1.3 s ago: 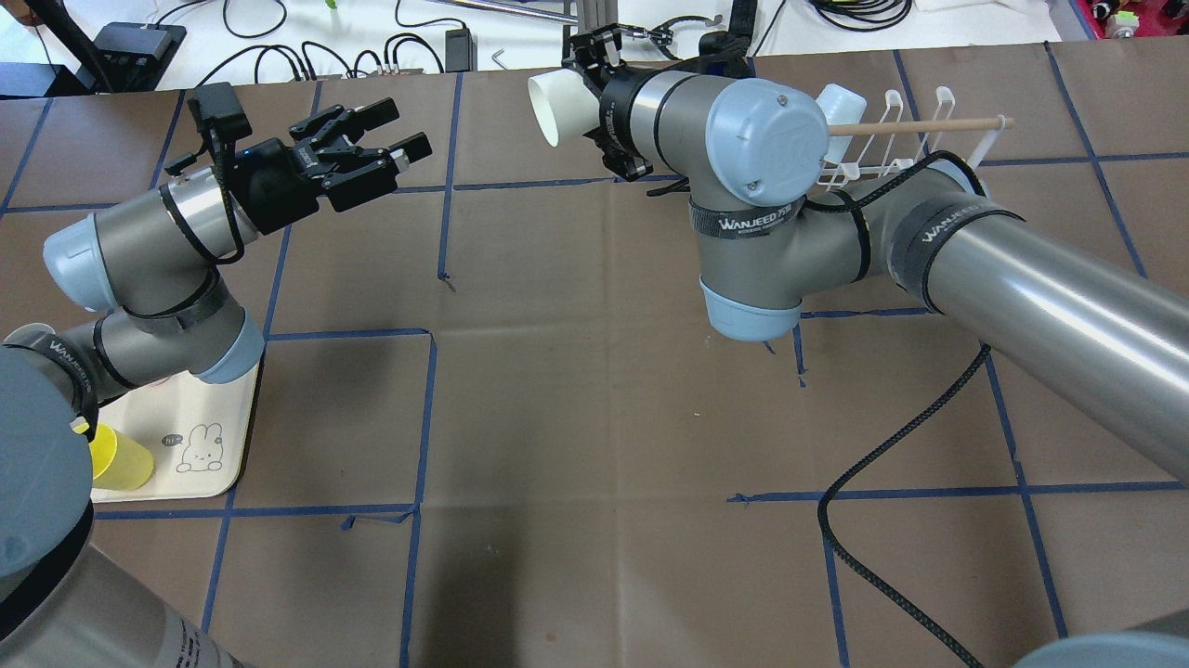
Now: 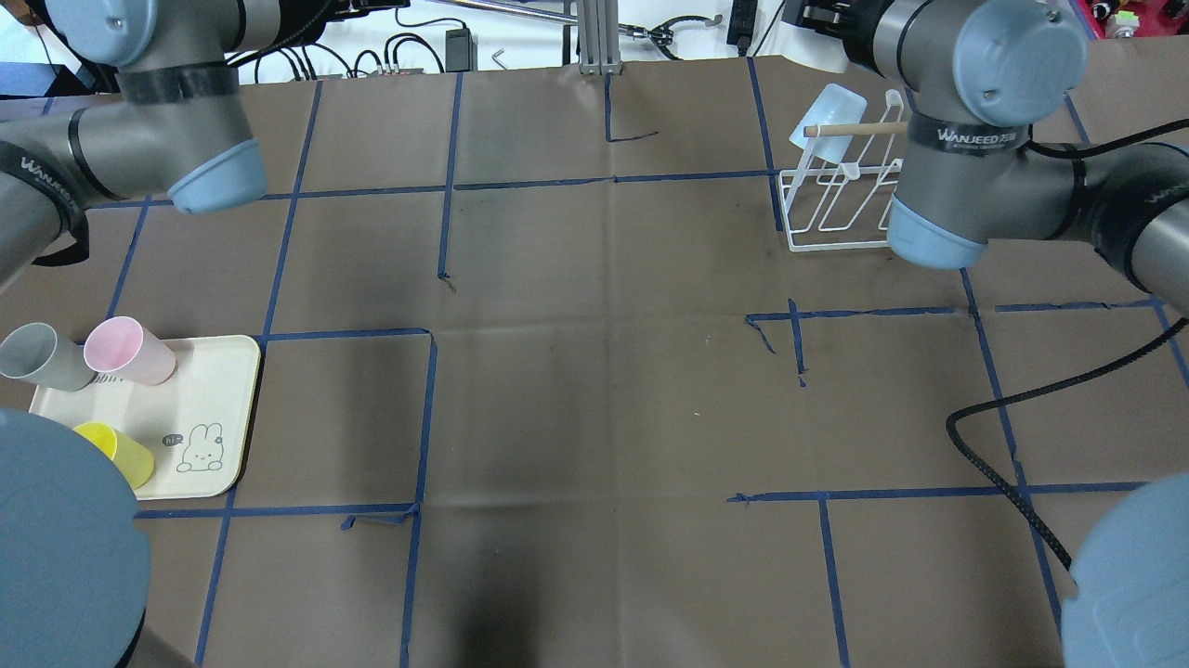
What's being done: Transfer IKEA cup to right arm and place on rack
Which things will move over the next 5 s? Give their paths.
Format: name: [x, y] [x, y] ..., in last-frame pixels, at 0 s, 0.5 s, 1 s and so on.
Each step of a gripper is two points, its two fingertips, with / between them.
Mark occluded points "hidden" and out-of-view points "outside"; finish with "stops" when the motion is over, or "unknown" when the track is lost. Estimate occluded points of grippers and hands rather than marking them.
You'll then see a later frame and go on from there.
white cup: [810, 43] [871, 43] [964, 44] [970, 43] [964, 46] [956, 54] [944, 80] [927, 122] stops
robot's left gripper: [342, 12]/outside [327, 59]/[396, 40] [318, 151]/[401, 141] [297, 176]/[382, 166] [266, 183]/[350, 169] [292, 186]/[378, 175] [294, 187]/[380, 176] [294, 187]/[380, 177] [292, 188]/[379, 178] stops
robot's right gripper: [792, 5]/[845, 18] [893, 3]/[951, 3] [954, 9]/[1013, 3] [948, 25]/[1006, 17] [938, 36]/[993, 29] [927, 51]/[982, 45] [919, 64]/[983, 57] [923, 55]/[997, 48] [944, 8]/outside [918, 24]/[1003, 14] [898, 85]/[986, 77]

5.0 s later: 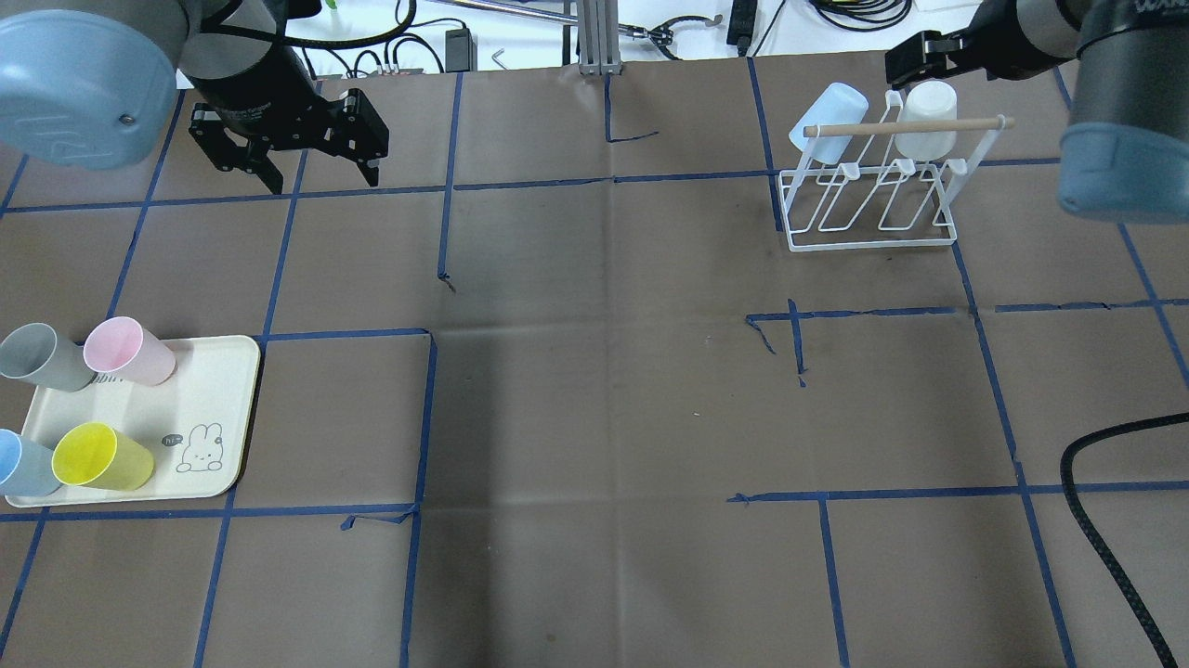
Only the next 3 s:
robot's right gripper: [898, 87]/[987, 79] [840, 159]/[936, 163] [791, 204]/[891, 203] [794, 217]/[894, 215] stops

